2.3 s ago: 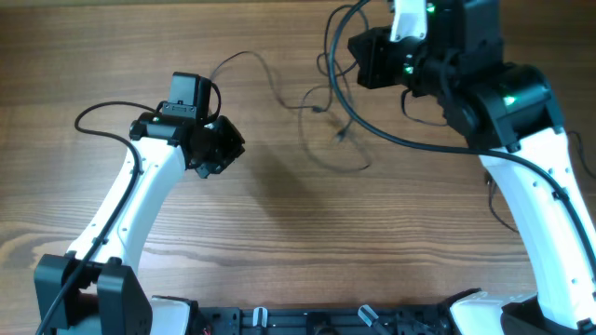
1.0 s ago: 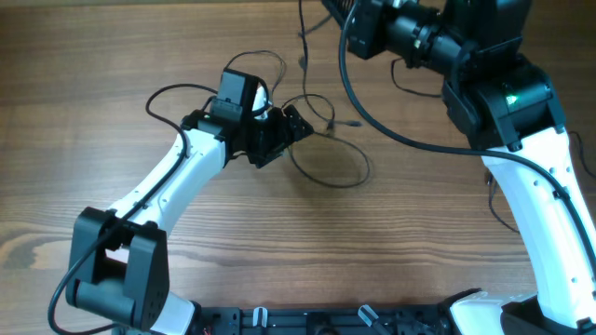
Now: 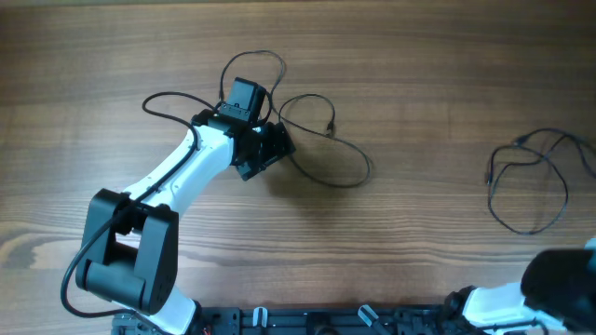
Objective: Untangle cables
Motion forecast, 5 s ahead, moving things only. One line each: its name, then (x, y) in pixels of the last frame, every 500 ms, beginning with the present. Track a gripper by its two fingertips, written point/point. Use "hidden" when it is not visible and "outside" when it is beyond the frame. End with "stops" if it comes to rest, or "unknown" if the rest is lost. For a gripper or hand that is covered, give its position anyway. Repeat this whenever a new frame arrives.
thin black cable: (300, 121) (300, 121) (300, 121) (300, 121) (300, 121) (300, 121) (300, 121) (299, 120) (326, 90) (475, 91) (564, 109)
robot's left gripper: (264, 167)/(293, 150) (263, 169)/(293, 152) (257, 172)/(287, 155) (214, 182)/(244, 159) (195, 189)/(229, 165) stops
robot's right gripper: outside (568, 70)/(594, 106) (489, 74)/(518, 99) (361, 143)/(394, 141) (353, 163)/(370, 163) (354, 161)/(368, 161) (356, 161)/(366, 162) (362, 164)/(362, 164) (390, 114)/(390, 114) outside (589, 74)/outside

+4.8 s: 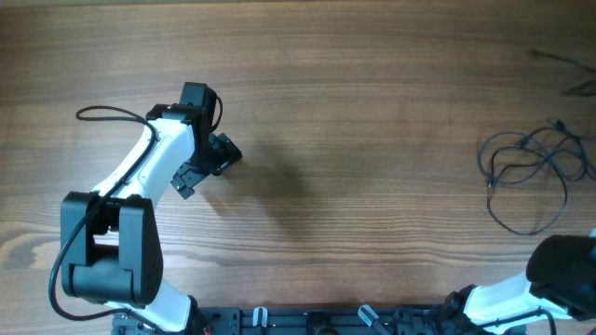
thin black cable: (579, 99) (550, 119) stops
robot's left gripper: (194, 190)/(229, 165) (194, 189)/(229, 164) (186, 163)/(230, 151) (182, 185)/(226, 168) (166, 188)/(211, 173) stops
robot's right gripper: outside (559, 62)/(594, 100) (405, 98)/(449, 102) (392, 150)/(435, 153) (410, 158)/(459, 156) (402, 161)/(448, 160) (414, 162)/(464, 158) (431, 160)/(487, 147) (429, 166)/(486, 151) (418, 171)/(471, 159) (411, 178)/(461, 167)

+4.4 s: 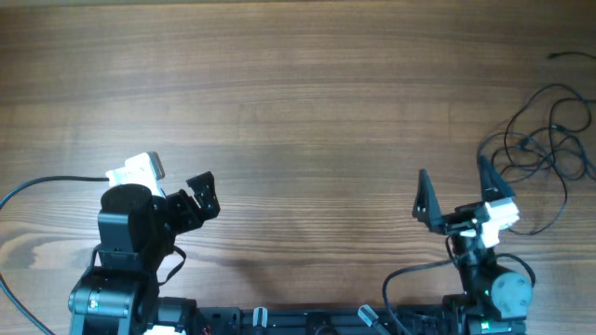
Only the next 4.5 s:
robot's left gripper: (164, 190)/(210, 175) (164, 190)/(210, 175) (164, 190)/(210, 175) (163, 192)/(209, 177) (151, 182)/(195, 174) (151, 166)/(198, 167) (167, 178)/(213, 178) stops
robot's right gripper: (424, 169)/(478, 157) (411, 177)/(461, 167) stops

